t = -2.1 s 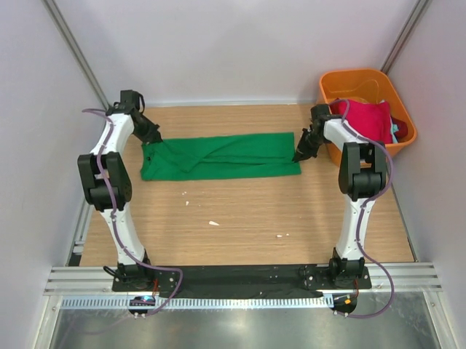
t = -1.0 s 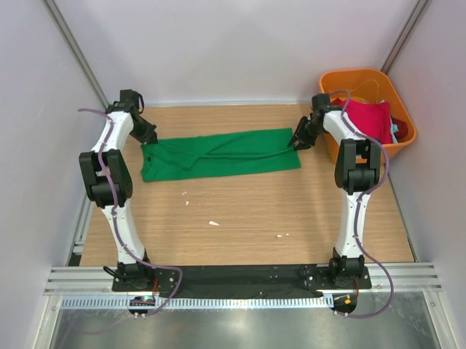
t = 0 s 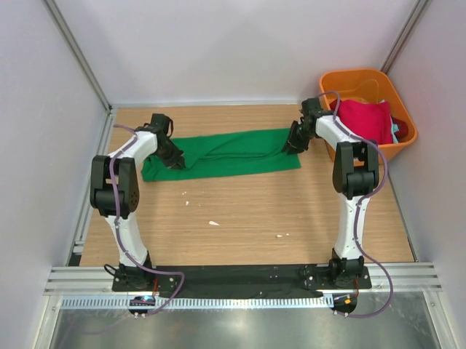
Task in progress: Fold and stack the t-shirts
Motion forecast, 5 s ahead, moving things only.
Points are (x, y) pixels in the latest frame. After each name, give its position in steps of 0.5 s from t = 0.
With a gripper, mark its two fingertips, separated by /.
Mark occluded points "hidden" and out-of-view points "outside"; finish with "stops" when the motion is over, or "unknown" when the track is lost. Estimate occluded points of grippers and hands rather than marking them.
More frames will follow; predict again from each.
green t-shirt: (221, 154) (222, 162) (225, 172) (225, 172) (225, 172) (225, 172) (225, 170) (225, 169) (225, 171) (222, 176) (216, 182)
robot's left gripper: (182, 168)/(184, 166) (178, 172)/(180, 170) (175, 162)/(178, 160) (209, 179)/(209, 179) (214, 171)/(214, 171) (214, 165)/(214, 165) (211, 165)/(213, 165) (177, 156)/(182, 152) (173, 161)/(178, 157) (177, 144)/(183, 141) (181, 133)/(191, 131)
robot's right gripper: (283, 151)/(288, 153) (283, 167)/(289, 170) (280, 186)/(291, 189) (278, 184)/(279, 184) (262, 185)/(264, 185) (251, 182)/(255, 183) (252, 175)/(262, 177) (259, 166)/(274, 164) (266, 177)/(281, 175) (242, 209)/(258, 209) (234, 206)/(254, 202)

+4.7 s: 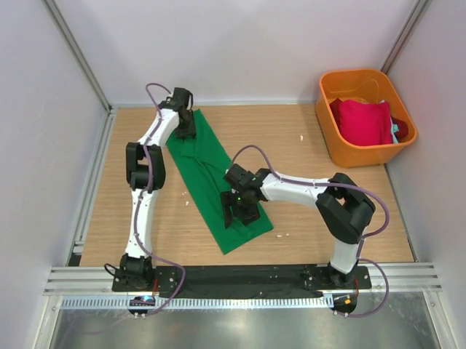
green t-shirt: (216, 182) (216, 182) (217, 181) (225, 178) (227, 183) (227, 183) (227, 183) (227, 183) (227, 183) (226, 185) (226, 188)
robot's left gripper: (186, 138)/(194, 137) (175, 123)/(183, 119) (196, 143)/(201, 139) (222, 135)/(228, 133) (210, 113)/(222, 108) (197, 229)/(209, 224) (208, 243)/(218, 237) (209, 248)/(216, 244) (210, 249)/(214, 246) (209, 250)/(210, 250) (203, 253)/(204, 253)
robot's right gripper: (227, 225)/(244, 223) (246, 198)/(266, 193) (246, 198)/(264, 193) (233, 208)/(247, 204) (242, 216)/(259, 212) (260, 231)/(275, 232) (261, 239)/(274, 240) (262, 239)/(274, 241) (261, 239)/(273, 240) (267, 244)/(267, 244) (266, 248)/(266, 248)

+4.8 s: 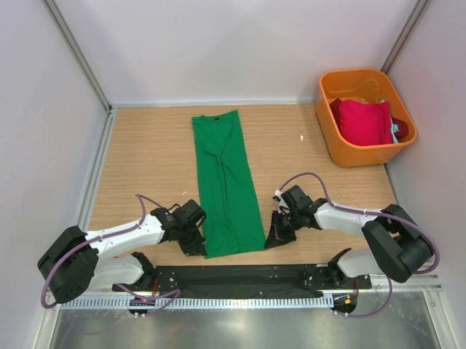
green t-shirt: (226, 187) (226, 189) (225, 183) (224, 173) (224, 167) (224, 161) stops
robot's left gripper: (205, 253)/(205, 253) (202, 254)/(203, 254) (201, 255)/(201, 255) (195, 210)/(196, 210) (199, 177)/(199, 176) (202, 167)/(202, 167) (197, 170)/(199, 168) (196, 159)/(200, 156) (213, 179)/(215, 177) (207, 180)/(209, 178) (216, 170)/(218, 168)
robot's right gripper: (267, 247)/(267, 247) (265, 250)/(265, 250) (267, 252)/(267, 252) (255, 198)/(255, 198) (251, 166)/(251, 166) (250, 162)/(250, 162) (249, 159)/(249, 160) (247, 152)/(256, 154) (228, 175)/(235, 174) (225, 157)/(232, 156) (237, 145)/(243, 144)

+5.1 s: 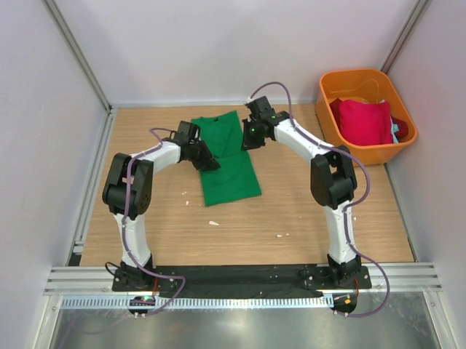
robot's left gripper: (217, 168)/(219, 166) (216, 162)/(218, 161) (214, 153)/(216, 151) (222, 190)/(222, 190) (217, 196)/(219, 193) (217, 196)/(218, 195) (209, 210)/(212, 207) (221, 168)/(223, 166) (210, 167)/(211, 166) (191, 162)/(198, 156) (200, 216)/(207, 209)
robot's right gripper: (242, 149)/(243, 149) (240, 157)/(240, 157) (246, 153)/(247, 153) (232, 198)/(232, 198) (250, 201)/(250, 201) (237, 189)/(237, 189) (258, 200)/(258, 200) (242, 156)/(242, 156) (246, 162)/(246, 162) (261, 153)/(270, 158) (271, 202)/(278, 208)

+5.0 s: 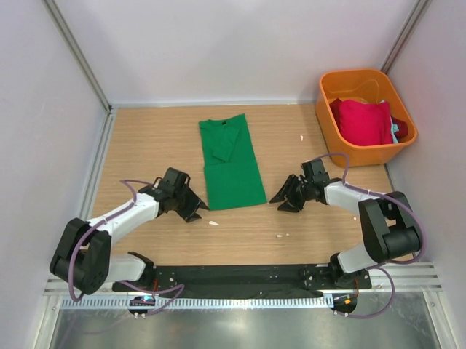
green t-shirt: (230, 164) (230, 164) (230, 164) (230, 164) (230, 164) (229, 168) (230, 194) (228, 204) (226, 192) (226, 186) (227, 180)
robot's left gripper: (201, 216)/(208, 208) (208, 218)/(211, 209) (211, 213)/(212, 205) (210, 212)/(211, 205) (211, 208)/(211, 206) (206, 209)/(207, 209) (200, 234)/(200, 233) (191, 247)/(191, 247) (189, 203)/(189, 203) (204, 167)/(205, 167) (207, 151)/(207, 151)
robot's right gripper: (271, 201)/(278, 208) (269, 197)/(275, 203) (266, 200)/(272, 206) (263, 197)/(268, 204) (263, 198)/(266, 202) (258, 204)/(258, 204) (257, 238)/(257, 238) (258, 253)/(258, 253) (252, 206)/(252, 206) (254, 180)/(254, 180) (254, 170)/(254, 170)

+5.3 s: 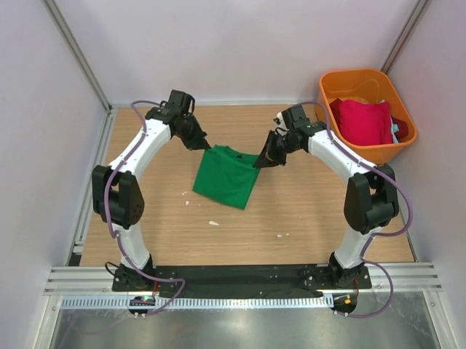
green t-shirt: (227, 177) (230, 167) (235, 159) (242, 159) (242, 159) (241, 161) (231, 179) stops
robot's left gripper: (209, 147)/(209, 147) (213, 137)/(214, 137) (220, 124)/(220, 124) (230, 122)/(238, 116) (216, 147)/(226, 142) (209, 165)/(220, 161) (209, 166)/(223, 164) (254, 166)/(264, 171) (253, 169)/(261, 173) (253, 175)/(260, 179) (253, 176)/(255, 178)
robot's right gripper: (254, 167)/(254, 167) (253, 163)/(253, 163) (254, 159)/(254, 159) (274, 146)/(283, 153) (269, 132)/(278, 138) (264, 153)/(267, 155) (262, 190)/(269, 193) (270, 176)/(272, 179) stops

